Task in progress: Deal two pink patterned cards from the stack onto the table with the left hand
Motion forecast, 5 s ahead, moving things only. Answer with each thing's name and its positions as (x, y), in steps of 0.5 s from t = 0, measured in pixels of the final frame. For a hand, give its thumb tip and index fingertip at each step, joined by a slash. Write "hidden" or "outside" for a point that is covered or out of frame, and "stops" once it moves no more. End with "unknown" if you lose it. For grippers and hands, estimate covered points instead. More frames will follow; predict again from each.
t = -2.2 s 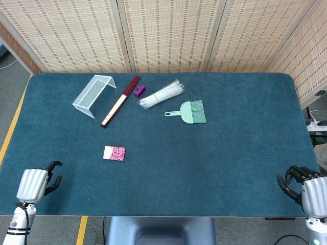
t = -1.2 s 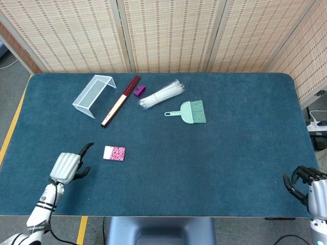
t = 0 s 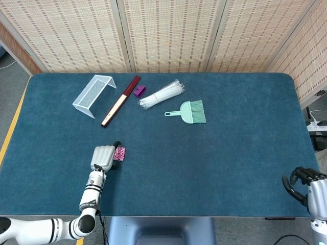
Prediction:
pink patterned card: (114, 153) (114, 153) (114, 153) (114, 153) (114, 153) (114, 153) (115, 153) (111, 154) (93, 156) (78, 159) (81, 161)
left robot hand: (119, 162)/(121, 143) (120, 162)/(121, 145) (119, 162)/(119, 145) (115, 161)/(115, 145) (114, 161)/(114, 144) (114, 161)/(114, 145) (115, 161)/(114, 145) (111, 162)/(110, 145) (91, 164)/(93, 148) (78, 167)/(78, 151) (79, 168)/(81, 151)

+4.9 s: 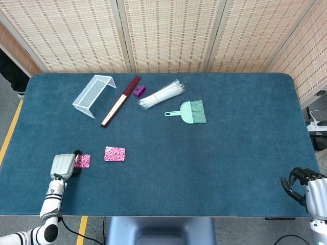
left robot hand: (79, 168)/(80, 152) (84, 167)/(86, 149) (94, 165)/(96, 146) (112, 164)/(115, 145) (114, 163)/(118, 145) (117, 163)/(119, 145) (117, 163)/(118, 146) (117, 163)/(118, 146) (118, 163)/(119, 147) (119, 163)/(119, 147) (116, 164)/(116, 148)

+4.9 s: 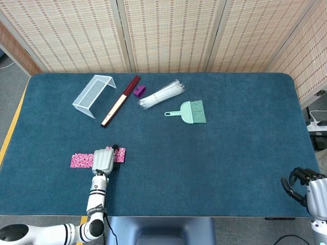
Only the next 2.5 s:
pink patterned card: (115, 155) (102, 159) (86, 169) (78, 174) (81, 177) (81, 177)
left robot hand: (119, 163)/(118, 147) (105, 168)/(106, 151) (91, 178)/(92, 161) (83, 183)/(83, 166) (86, 186)/(85, 166) (88, 187)/(87, 164)

